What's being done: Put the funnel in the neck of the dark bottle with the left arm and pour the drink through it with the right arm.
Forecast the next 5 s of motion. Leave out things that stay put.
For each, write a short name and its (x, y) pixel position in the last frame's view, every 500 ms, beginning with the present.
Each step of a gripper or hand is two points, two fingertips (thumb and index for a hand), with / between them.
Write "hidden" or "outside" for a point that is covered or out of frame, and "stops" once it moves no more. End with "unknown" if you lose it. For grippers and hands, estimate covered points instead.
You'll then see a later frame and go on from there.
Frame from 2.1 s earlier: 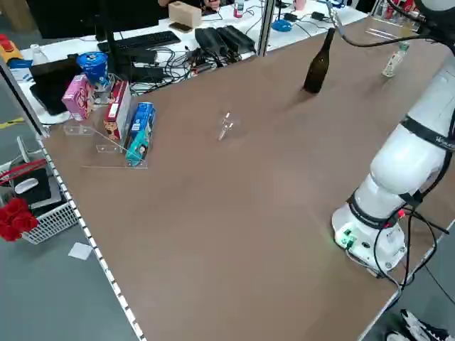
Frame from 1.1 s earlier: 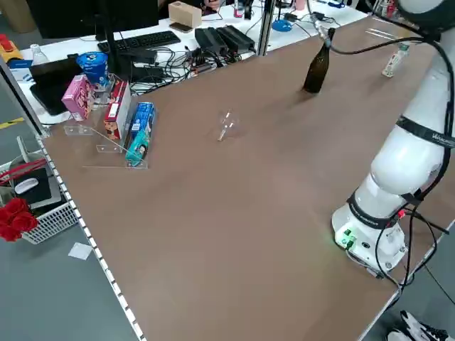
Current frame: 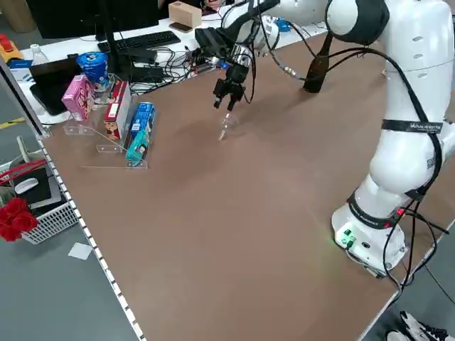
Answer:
clear funnel: (227, 126) (233, 117) (238, 109) (258, 80) (288, 38) (316, 4) (332, 5) (339, 6) (340, 9) (341, 11) (341, 13)
clear plastic drink bottle: (395, 60) (395, 60) (395, 60) (395, 60) (395, 60) (395, 60) (395, 60) (395, 60) (395, 59) (395, 59) (401, 48)
left gripper: (216, 107)/(230, 110) (222, 103)/(231, 106) (228, 100)/(233, 102) outside outside outside (329, 4)/(332, 6) (330, 6)/(332, 8) (330, 9)/(333, 11) (331, 12)/(334, 14) (330, 14)/(333, 16)
right gripper: outside outside outside outside outside (388, 57)/(405, 66) (386, 58)/(402, 66) (386, 59)/(400, 66) (387, 59)/(399, 65) (387, 58)/(399, 64) (394, 47)/(405, 53)

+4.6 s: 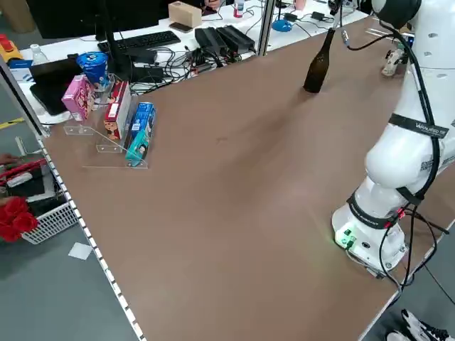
clear plastic drink bottle: (395, 59) (402, 45) (407, 36) (408, 33) (410, 30) (408, 28) (405, 28) hidden hidden hidden hidden
red roses in a dark vase: (17, 220) (18, 220) (19, 218) (22, 211) (25, 205) (26, 217) (28, 236) (36, 247) (37, 252) (36, 253) (34, 254)
left gripper: (331, 13)/(334, 15) (330, 15)/(333, 16) (324, 15)/(328, 17) (310, 15)/(316, 17) (296, 14)/(305, 18) (293, 17)/(305, 21) (301, 23)/(315, 27) (313, 29)/(327, 34) (318, 33)/(332, 38) (320, 37)/(333, 42) (321, 40)/(333, 45)
right gripper: (387, 58)/(399, 64) (395, 44)/(406, 50) (401, 34)/(412, 40) (402, 31)/(413, 36) (404, 27)/(415, 33) (402, 25)/(413, 31) (399, 23)/(409, 29) (394, 19)/(404, 25) (393, 16)/(402, 23) (393, 14)/(400, 21) (393, 12)/(399, 20)
human hand: (12, 162)/(21, 158) outside outside outside outside outside (7, 240)/(14, 238) (11, 241)/(17, 244) outside outside outside

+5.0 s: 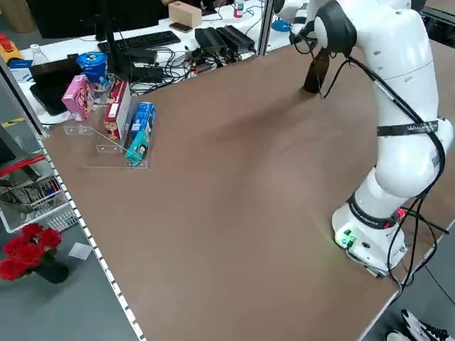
right gripper: (393, 12)/(399, 20) (395, 10)/(399, 19) (397, 9)/(400, 18) (400, 8)/(401, 18) (402, 8)/(402, 18) stops
human hand: outside outside (19, 233)/(17, 242) (36, 218)/(39, 224) (47, 208)/(54, 212) (43, 210)/(51, 214) (40, 212)/(48, 217) (39, 212)/(46, 217) (39, 212)/(45, 217) (39, 211)/(46, 216) (38, 208)/(46, 212)

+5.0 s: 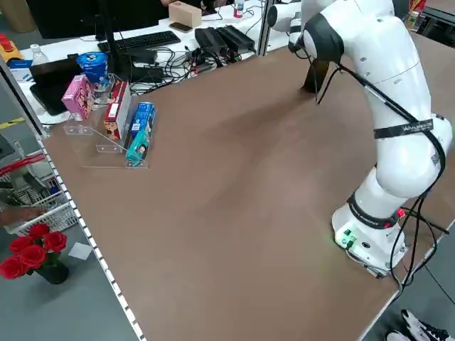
clear plastic drink bottle: (404, 16) hidden hidden hidden hidden (404, 43) (397, 52) (393, 57) stops
grey box: hidden hidden hidden (11, 186) hidden hidden (56, 53) stops
small brush with orange handle: hidden hidden hidden (27, 202) hidden hidden hidden (50, 30) (50, 34) (51, 40) (51, 45)
left gripper: (322, 44)/(331, 48) (305, 41)/(314, 45) (288, 37)/(298, 43) (274, 34)/(285, 40) outside outside outside outside outside outside outside
right gripper: (403, 10)/(402, 20) (403, 13)/(405, 22) (402, 17)/(408, 24) (402, 21)/(411, 28) (402, 31)/(412, 37) (399, 41)/(409, 47) (391, 50)/(402, 56) (388, 55)/(400, 62) stops
human hand: (38, 208)/(46, 212) (33, 206)/(37, 206) (28, 203)/(28, 200) (23, 201)/(21, 195) outside outside (60, 56)/(66, 63) (51, 40)/(60, 48) outside outside outside

